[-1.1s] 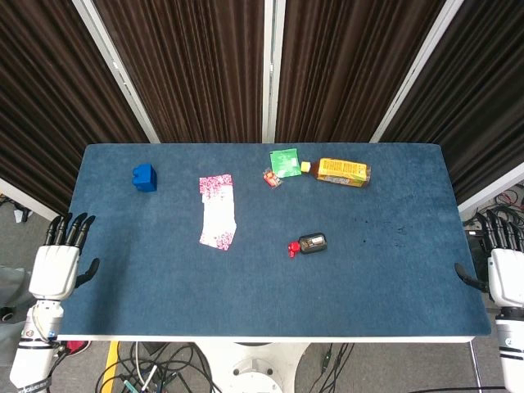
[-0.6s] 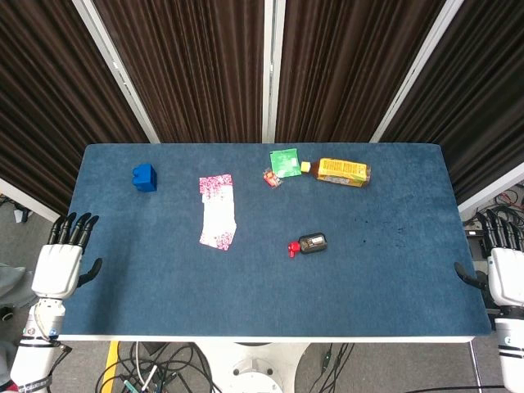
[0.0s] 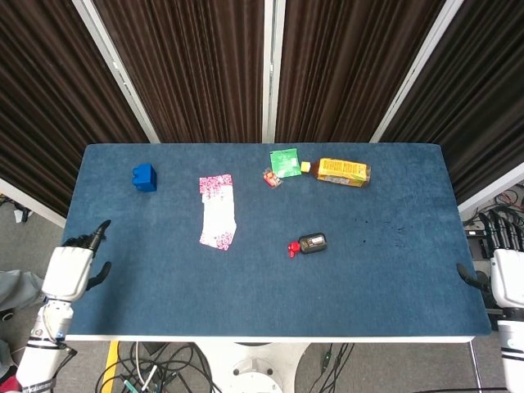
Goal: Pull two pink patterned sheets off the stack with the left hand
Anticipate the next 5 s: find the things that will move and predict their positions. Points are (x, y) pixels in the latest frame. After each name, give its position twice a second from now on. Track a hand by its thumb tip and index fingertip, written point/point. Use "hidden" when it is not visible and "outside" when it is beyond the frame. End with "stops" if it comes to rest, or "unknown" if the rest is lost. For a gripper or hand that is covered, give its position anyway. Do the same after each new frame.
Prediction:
pink patterned sheet: (215, 237) (215, 237) (215, 237) (215, 237) (215, 237) (211, 233) (199, 233) (178, 233) (163, 233) stops
left robot hand: (109, 262)/(110, 220) (147, 268)/(160, 235) (177, 266)/(191, 238) (196, 265)/(212, 241) (200, 260)/(214, 237) (197, 257)/(211, 233) (185, 258)/(198, 233) (165, 259)/(178, 233) (152, 256)/(162, 230) (173, 251)/(186, 226) (194, 253)/(208, 229)
right robot hand: (458, 264)/(481, 213) (462, 262)/(485, 210) (462, 261)/(485, 210) (466, 261)/(489, 210) (468, 261)/(492, 209) (458, 261)/(478, 211) (454, 262)/(473, 211) (449, 262)/(466, 211) (445, 261)/(462, 210) (448, 260)/(465, 209) (454, 261)/(472, 210)

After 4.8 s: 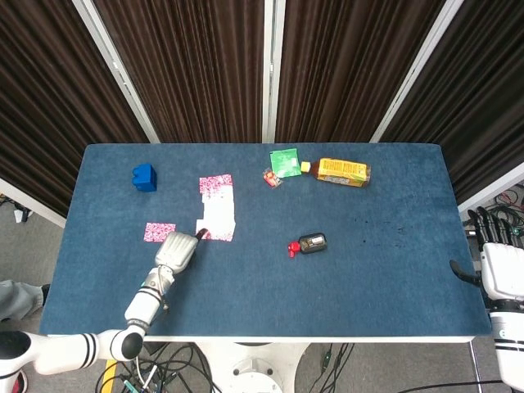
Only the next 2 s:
pink patterned sheet: (210, 229) (210, 229) (211, 244) (208, 262) (206, 277)
left robot hand: (192, 254)/(206, 229) (197, 253)/(210, 228) (200, 267)/(212, 244) (194, 285)/(208, 262) (189, 296)/(204, 273)

